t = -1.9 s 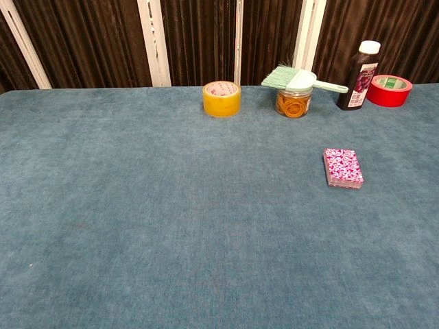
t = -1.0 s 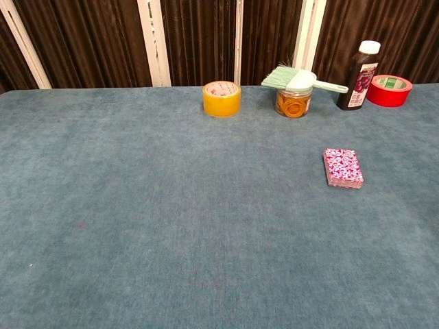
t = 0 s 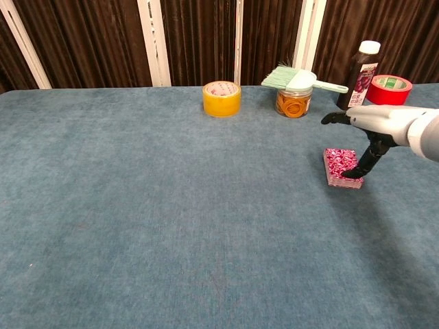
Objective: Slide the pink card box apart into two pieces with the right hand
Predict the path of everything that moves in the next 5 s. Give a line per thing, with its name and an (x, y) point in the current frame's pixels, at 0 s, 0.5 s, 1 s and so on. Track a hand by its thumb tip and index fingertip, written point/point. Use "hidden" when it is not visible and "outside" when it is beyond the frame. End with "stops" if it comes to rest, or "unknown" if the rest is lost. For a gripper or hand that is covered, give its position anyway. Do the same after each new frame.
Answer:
thin stack of pink patterned cards: (343, 165) (343, 165) (343, 165) (343, 165) (342, 166) (341, 160) (365, 147) (406, 158) (401, 172) stops
white robot hand with black fingers: (342, 174)/(322, 123) (340, 184)/(322, 136) (345, 184)/(329, 142) (348, 185)/(334, 147) (348, 185)/(336, 151) (347, 178)/(334, 144) (372, 167)/(358, 132) (413, 178)/(397, 143) (413, 186)/(392, 144) (409, 184)/(387, 138) (370, 177)/(347, 129)

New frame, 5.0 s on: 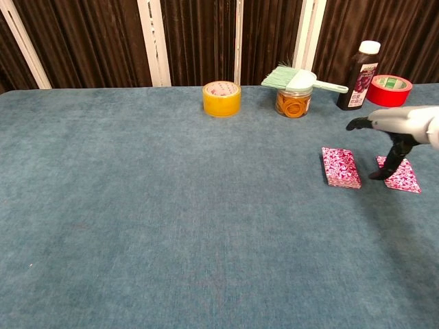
thick stack of pink patterned cards: (341, 167) (341, 167) (341, 167) (341, 167) (341, 167) (342, 161) (341, 164) (327, 160) (296, 162) (291, 170) (305, 169)
white robot hand with black fingers: (370, 177)/(347, 129) (347, 186)/(328, 141) (350, 187)/(331, 143) (352, 187)/(335, 146) (350, 188)/(336, 152) (352, 180)/(338, 145) (352, 183)/(338, 148) (336, 179)/(322, 143) (306, 182)/(293, 145) (301, 191)/(288, 153) (316, 188)/(302, 151)

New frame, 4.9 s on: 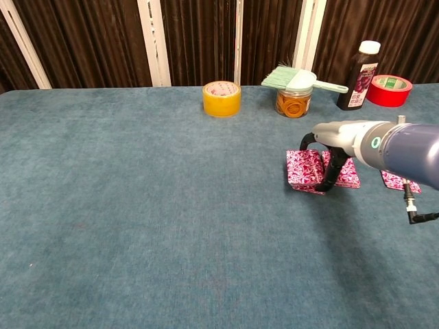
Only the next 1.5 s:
white robot hand with black fingers: (316, 188)/(302, 151) (316, 191)/(303, 154) (319, 191)/(302, 145) (345, 169)/(326, 119)

